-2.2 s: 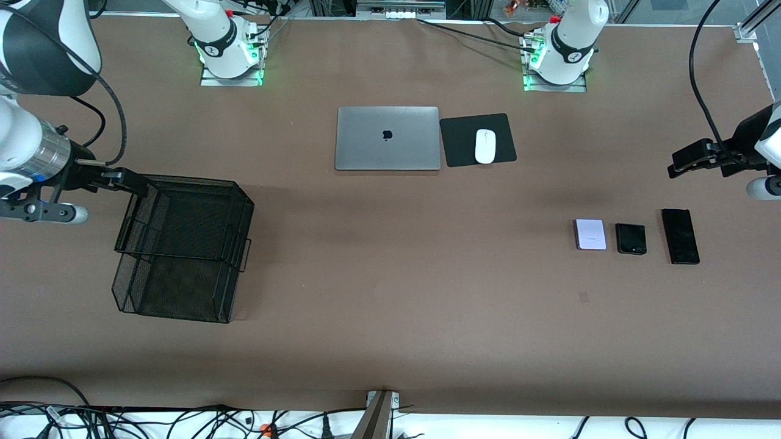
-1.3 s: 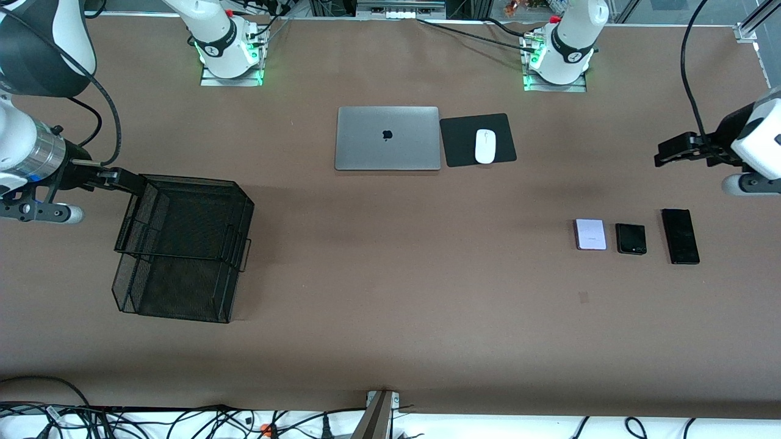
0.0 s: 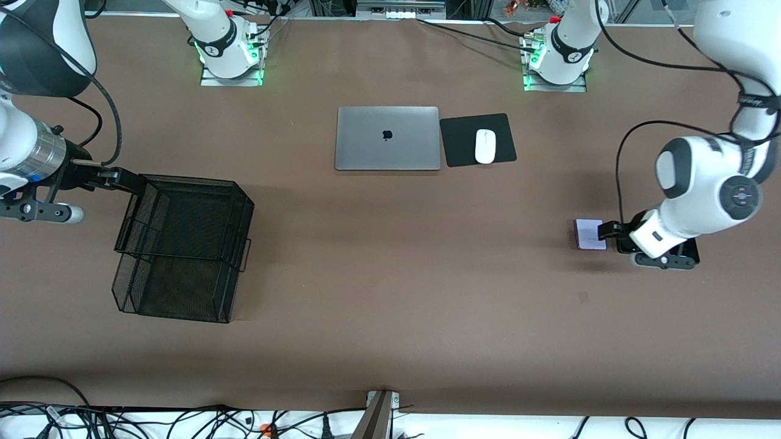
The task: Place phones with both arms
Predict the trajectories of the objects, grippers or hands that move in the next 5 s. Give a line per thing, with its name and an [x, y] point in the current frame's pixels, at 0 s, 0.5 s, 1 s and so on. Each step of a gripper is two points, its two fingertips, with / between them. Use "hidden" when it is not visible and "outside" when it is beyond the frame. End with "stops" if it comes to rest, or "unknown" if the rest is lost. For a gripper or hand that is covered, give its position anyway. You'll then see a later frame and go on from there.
lilac folded phone: [591, 234] [591, 234] [591, 234] [591, 234] [590, 235] [586, 240] hidden hidden hidden [367, 228] hidden
robot's left gripper: [601, 237]/[635, 240] [583, 234]/[614, 236] [576, 230]/[607, 231] [572, 232]/[602, 232] [573, 234]/[599, 233] [566, 239]/[593, 237] [505, 244]/[534, 242] [415, 240]/[443, 237] [356, 225]/[383, 224] [351, 225]/[378, 222] [351, 229]/[381, 224]

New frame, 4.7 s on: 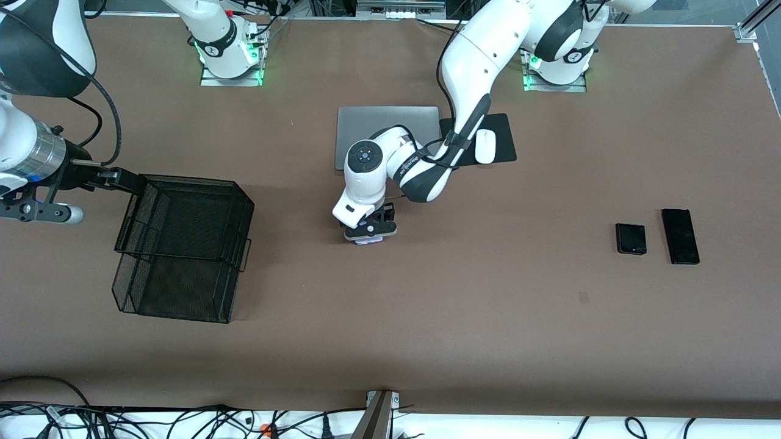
lilac folded phone: [367, 228] hidden hidden [367, 228] [367, 228] [367, 228] hidden hidden [300, 244] [197, 230] [160, 217]
robot's left gripper: [352, 227]/[378, 223] [354, 234]/[385, 228] [411, 238]/[447, 229] [508, 236]/[544, 238] [595, 238]/[633, 246] [622, 237]/[657, 242] [617, 233]/[650, 237] [618, 231]/[650, 234] [614, 233]/[645, 235] stops
robot's right gripper: [96, 188]/[141, 193] [96, 188]/[141, 193] [112, 188]/[157, 190] [253, 200]/[293, 201] [338, 221]/[372, 218] [354, 228]/[385, 221] [351, 232]/[381, 224] [354, 236]/[380, 228] [294, 251]/[326, 248] [165, 225]/[202, 226] [143, 212]/[176, 216]

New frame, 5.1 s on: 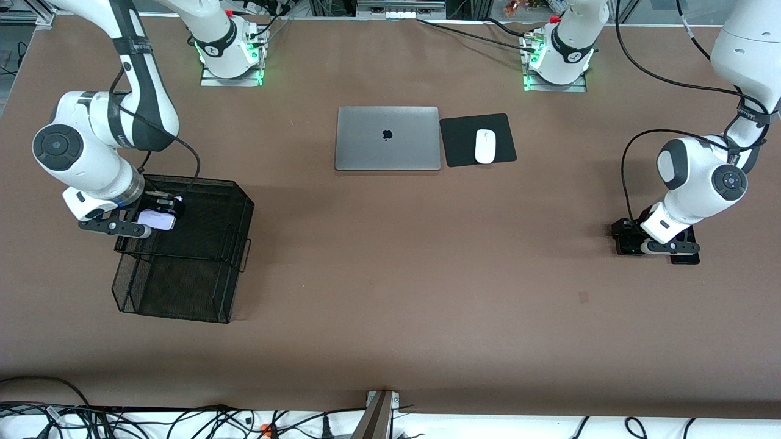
small black folded phone: [631, 239] [635, 246] [573, 258] [476, 254] hidden hidden hidden [364, 234] stops
robot's left gripper: [615, 236]/[640, 237] [619, 240]/[646, 240] [553, 255]/[580, 252] [459, 249]/[486, 245] [377, 228]/[404, 226] [354, 233]/[381, 233] [349, 229]/[376, 230] [355, 243]/[388, 240] [429, 247]/[464, 242] [546, 236]/[583, 239] [655, 234]/[695, 240]
robot's right gripper: [146, 211]/[177, 215] [152, 213]/[182, 218] [145, 215]/[178, 221] [135, 220]/[171, 226] [120, 212]/[159, 217] [123, 212]/[162, 216] [123, 212]/[163, 216] [110, 191]/[153, 195] [164, 193]/[206, 197] [309, 215]/[345, 222] [352, 228]/[384, 232]

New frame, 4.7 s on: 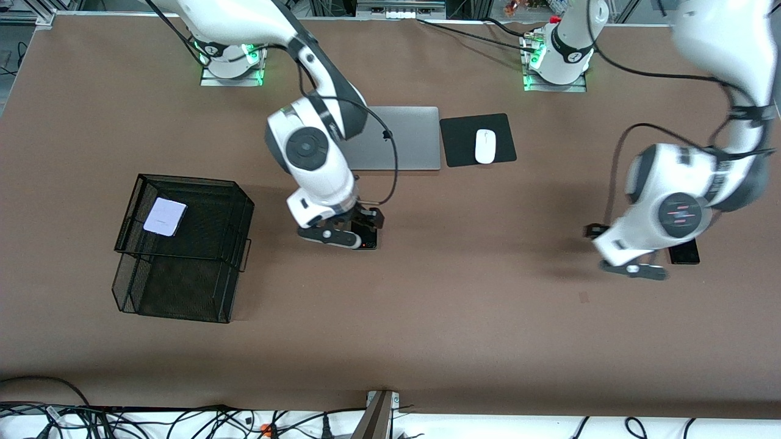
small black folded phone: [364, 234] [364, 234] [364, 234] [364, 234] [364, 234] [358, 236] [343, 241] hidden hidden hidden [182, 278]
long black smartphone: [680, 237] [680, 237] [680, 237] [680, 237] [680, 237] [680, 237] [679, 237] [674, 240] [602, 239] [512, 239] [429, 237]
robot's left gripper: [593, 236]/[632, 242] [679, 233]/[720, 238] [683, 233]/[718, 235] [671, 237]/[703, 238] [664, 239]/[695, 239] [663, 240]/[693, 240] [667, 240]/[693, 240] [664, 241]/[688, 240] [609, 258]/[633, 254] [511, 252]/[537, 249] [411, 241]/[437, 238]
robot's right gripper: [337, 222]/[371, 228] [348, 232]/[380, 235] [344, 233]/[375, 233] [344, 233]/[375, 232] [346, 235]/[377, 234] [351, 235]/[376, 234] [295, 249]/[325, 251] [168, 268]/[202, 270] [157, 278]/[188, 281] [166, 269]/[194, 274] [165, 271]/[198, 278]

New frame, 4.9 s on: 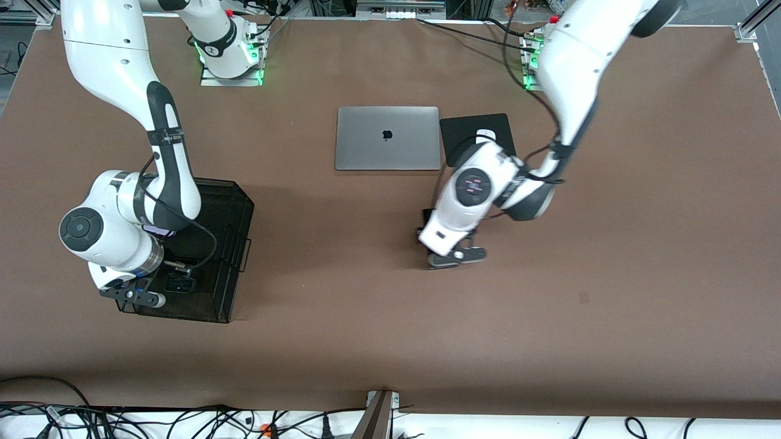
long black smartphone: [436, 238] [396, 233] [356, 228] [355, 229] [355, 229] [355, 229] [355, 229] [355, 229] [355, 229] [343, 228] [308, 226]
robot's left gripper: [424, 242]/[450, 239] [358, 238]/[385, 238] [340, 227]/[366, 229] [338, 232]/[369, 231] [341, 240]/[374, 236] [403, 257]/[438, 248] [561, 262]/[601, 257] [655, 229]/[702, 225] [678, 176]/[729, 175] [664, 138]/[716, 140] [665, 135]/[717, 137]
robot's right gripper: [166, 271]/[198, 278] [152, 278]/[187, 282] [133, 266]/[172, 266] [163, 244]/[204, 246] [164, 241]/[205, 243] [242, 231]/[281, 237] [341, 232]/[375, 239] [337, 238]/[369, 241] [340, 230]/[371, 233] [343, 231]/[368, 232] [295, 230]/[324, 235]

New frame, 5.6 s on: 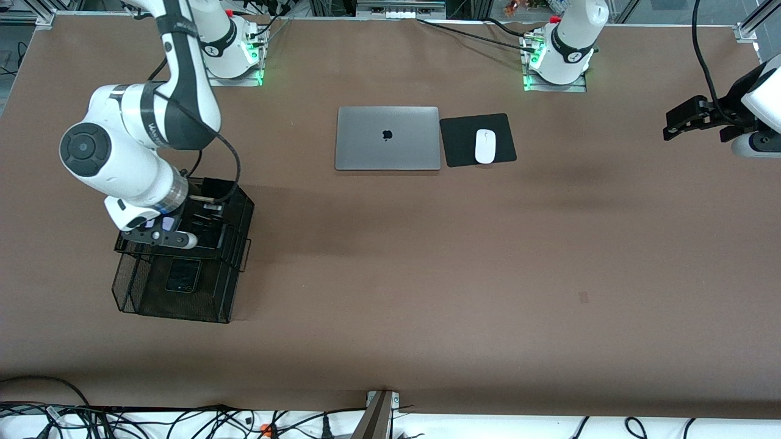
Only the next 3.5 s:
long black smartphone: [212, 211] [203, 218] stops
robot's right gripper: [198, 215]/[228, 220] [189, 219]/[217, 222] [185, 222]/[213, 225] [182, 223]/[214, 226] [173, 219]/[209, 221] [120, 183]/[161, 186] [99, 189]/[144, 190] [93, 184]/[140, 185]

